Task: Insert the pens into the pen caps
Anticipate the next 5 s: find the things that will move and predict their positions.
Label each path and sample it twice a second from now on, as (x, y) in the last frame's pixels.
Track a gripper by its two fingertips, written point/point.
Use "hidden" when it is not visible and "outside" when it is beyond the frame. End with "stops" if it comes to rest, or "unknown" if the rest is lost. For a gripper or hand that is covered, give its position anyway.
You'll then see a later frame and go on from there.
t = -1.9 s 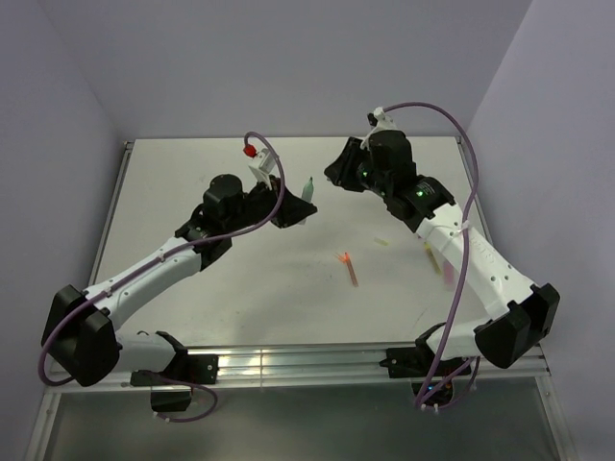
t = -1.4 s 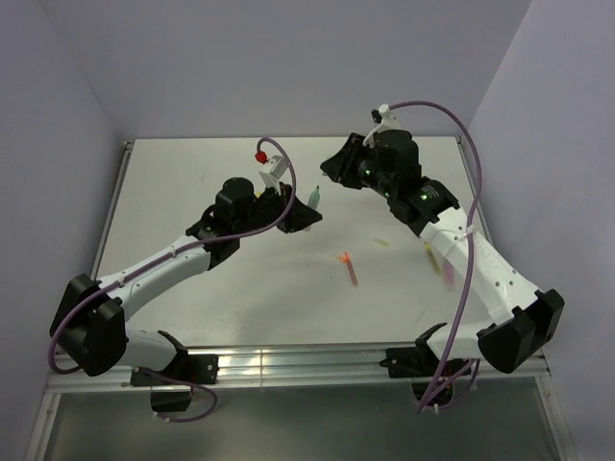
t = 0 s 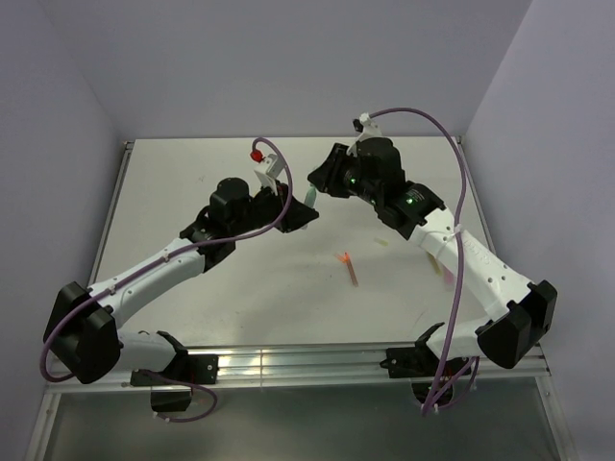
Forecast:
pale green highlighter: (308, 206) (305, 206) (302, 205) (297, 207) (296, 210) (293, 212) (293, 212) (296, 212) (289, 202) (280, 204) (273, 213)
pale green cap: (313, 180) (311, 177) (307, 180) (302, 184) (301, 187) (298, 189) (299, 189) (301, 190) hidden hidden hidden
robot's left gripper: (315, 211)/(318, 213) (311, 212)/(314, 213) (309, 208)/(311, 209) (304, 210)/(306, 212) (302, 213)/(305, 215) (300, 217)/(302, 218) (300, 217)/(303, 218) (304, 216)/(307, 217) (297, 192)/(300, 192) (278, 215)/(282, 216) (270, 218)/(280, 219)
robot's right gripper: (310, 176)/(318, 177) (305, 177)/(312, 178) (301, 182)/(308, 183) (294, 186)/(302, 186) (293, 190)/(300, 191) (290, 193)/(298, 194) (291, 194)/(299, 195) (296, 191)/(305, 192) (342, 155)/(361, 161) (349, 208)/(367, 211) (350, 221)/(368, 224)

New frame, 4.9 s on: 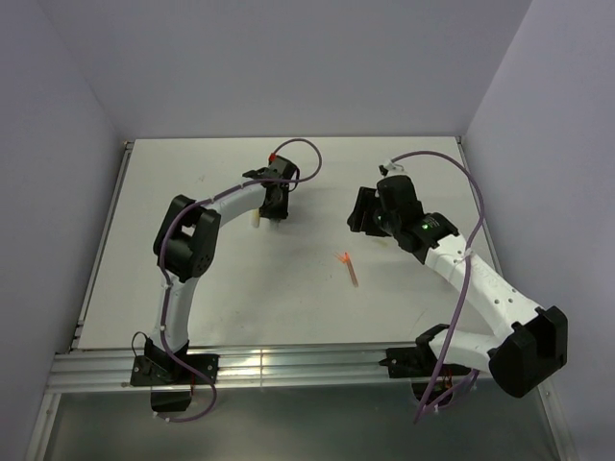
thin orange pen: (351, 269) (351, 269) (351, 269) (351, 269) (353, 269) (353, 256) (342, 226) (323, 209) (311, 204) (306, 206) (302, 211)
robot's left gripper: (271, 218)/(279, 219) (271, 209)/(285, 211) (270, 170)/(286, 171) (260, 164)/(279, 164) (260, 175)/(278, 176) (267, 195)/(282, 195) (284, 210)/(296, 211) (298, 215)/(308, 217) (305, 220)/(314, 222) (309, 221)/(311, 221) (307, 222)/(308, 222)
robot's right gripper: (350, 220)/(368, 222) (351, 230)/(367, 231) (350, 253)/(360, 253) (349, 262)/(357, 262) (350, 262)/(356, 262) (357, 260)/(357, 260) (345, 210)/(345, 210) (324, 194)/(324, 194) (311, 195)/(311, 195) (306, 197)/(306, 197) (309, 185)/(327, 188)

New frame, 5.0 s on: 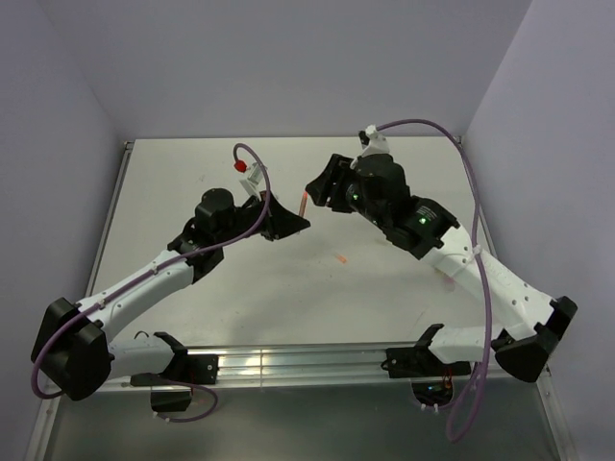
thin orange pen: (302, 211) (278, 207) (267, 207) (266, 207) (267, 207) (267, 208) (268, 209) (279, 210) (296, 210) (313, 211) (320, 212)
small orange cap: (341, 258) (341, 258) (341, 258) (341, 258) (341, 258) (340, 258) (339, 259) (337, 244) (337, 216) (338, 188) (336, 181)
robot's left gripper: (307, 222)/(308, 222) (286, 220)/(286, 220) (275, 220)/(276, 220) (274, 221)/(275, 221) (274, 221)/(275, 221) (274, 222)/(275, 222) (274, 222)/(275, 222) (280, 214)/(282, 214) (300, 207)/(301, 207) (318, 223)/(319, 224) (323, 229)/(324, 230)
robot's right gripper: (309, 185)/(327, 188) (342, 222)/(359, 220) (337, 249)/(351, 244) (334, 259)/(346, 254) (334, 261)/(345, 256) (333, 258)/(342, 254) (335, 256)/(337, 255) (327, 234)/(329, 233) (338, 171)/(340, 171) stops

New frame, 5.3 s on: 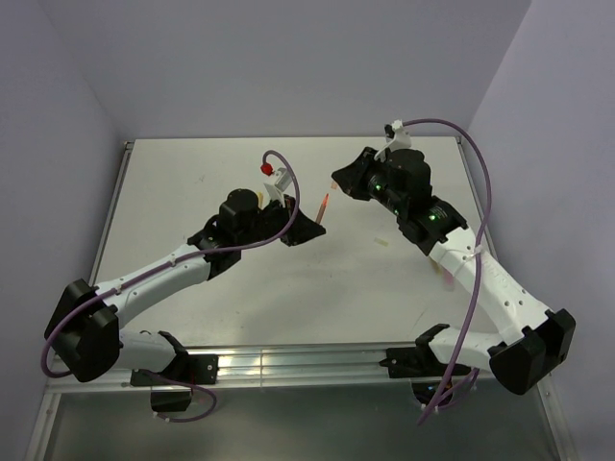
thin orange pen: (321, 213) (320, 212) (318, 211) (315, 211) (311, 214) (305, 218) (299, 225) (298, 228) (296, 231) (297, 226) (302, 206)
small orange cap: (334, 182) (330, 186) (325, 189) (321, 191) (317, 194) (311, 199) (305, 206) (304, 210) (303, 214) (304, 207) (307, 186)
robot's left gripper: (323, 229)/(324, 229) (322, 228)/(323, 229) (321, 227)/(322, 228) (318, 225)/(319, 226) (314, 225)/(315, 225) (307, 230)/(308, 231) (301, 237)/(302, 238) (298, 242)/(299, 242) (298, 242)/(299, 242) (298, 242)/(299, 243) (306, 211)/(307, 212)
robot's right gripper: (335, 173)/(337, 174) (330, 177)/(332, 177) (327, 178)/(330, 179) (320, 184)/(322, 185) (316, 186)/(318, 187) (310, 193)/(312, 194) (303, 202)/(306, 202) (299, 208)/(302, 208) (301, 209)/(304, 210) (302, 211)/(304, 211) (315, 190)/(330, 194)

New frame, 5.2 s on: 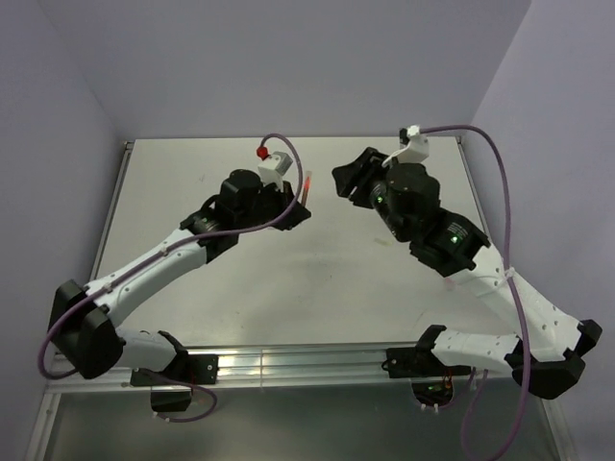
thin orange pen: (304, 199) (297, 206) (293, 214) stops
small orange cap: (308, 178) hidden hidden hidden (295, 202) stops
thin yellow pen: hidden (432, 258) (432, 258) (432, 258) (432, 258) (432, 258) (432, 258) (432, 258) (430, 260) (426, 259) (420, 257)
robot's left gripper: (307, 212)/(308, 212) (299, 220)/(301, 220) (288, 222)/(297, 222) (285, 221)/(298, 222) (288, 190)/(304, 190) (272, 225)/(288, 230) (272, 237)/(287, 242) stops
robot's right gripper: (335, 169)/(352, 174) (356, 181)/(374, 185) (354, 199)/(370, 202) (357, 199)/(374, 203) (386, 207)/(401, 214) (417, 226)/(431, 236) (426, 247)/(440, 255) (424, 252)/(439, 259) (426, 252)/(434, 256) (426, 252)/(429, 254) (423, 255)/(425, 256)

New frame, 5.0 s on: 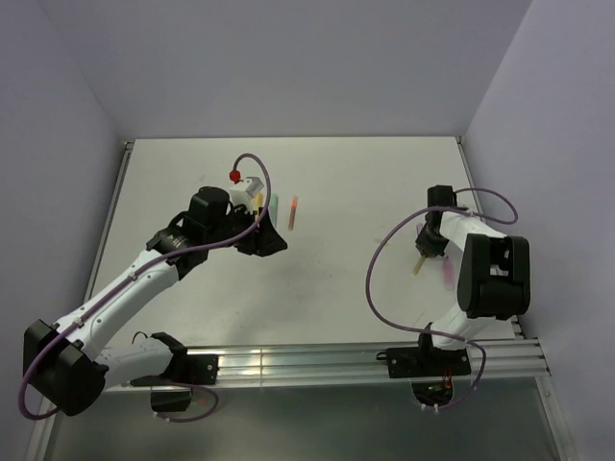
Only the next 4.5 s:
thin yellow pen: (423, 258) (361, 222) (311, 202) (292, 202) (286, 206) (285, 209) (284, 214) stops
robot's left gripper: (272, 241)/(286, 245) (280, 227)/(292, 230) (288, 211)/(298, 214) (289, 208)/(299, 210) (294, 208)/(294, 208) (290, 214)/(291, 214) (289, 220)/(290, 220) stops
robot's right gripper: (424, 254)/(426, 255) (366, 222)/(368, 223) (308, 186)/(310, 187) (294, 190)/(296, 190) (288, 192)/(292, 193) (343, 174)/(359, 178) (365, 233)/(379, 232) (375, 245)/(388, 243) (377, 243)/(390, 241) (376, 239)/(388, 237)

